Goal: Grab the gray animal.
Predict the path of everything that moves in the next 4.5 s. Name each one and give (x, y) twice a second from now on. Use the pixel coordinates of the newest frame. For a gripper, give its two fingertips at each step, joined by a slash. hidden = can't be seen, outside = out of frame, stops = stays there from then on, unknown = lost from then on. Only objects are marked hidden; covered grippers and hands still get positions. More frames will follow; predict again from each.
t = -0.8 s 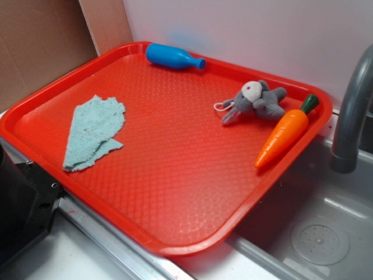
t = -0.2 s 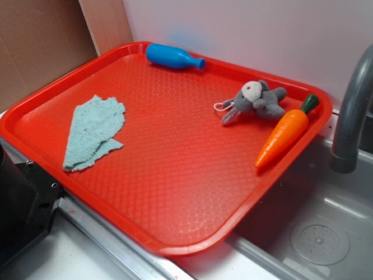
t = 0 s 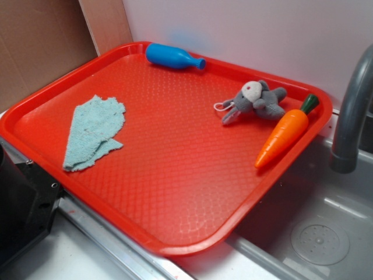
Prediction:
gray plush bunny: (255, 102) (255, 102) (255, 102) (255, 102) (255, 102) (255, 102) (259, 99) (250, 97) (181, 60) (119, 37)
robot's right gripper: outside outside outside (107, 32)/(147, 45) (155, 55)/(196, 71) (217, 85)/(258, 102) (255, 98)/(288, 115) (249, 97)/(274, 108) (178, 54)/(206, 61) (99, 37)/(128, 39)

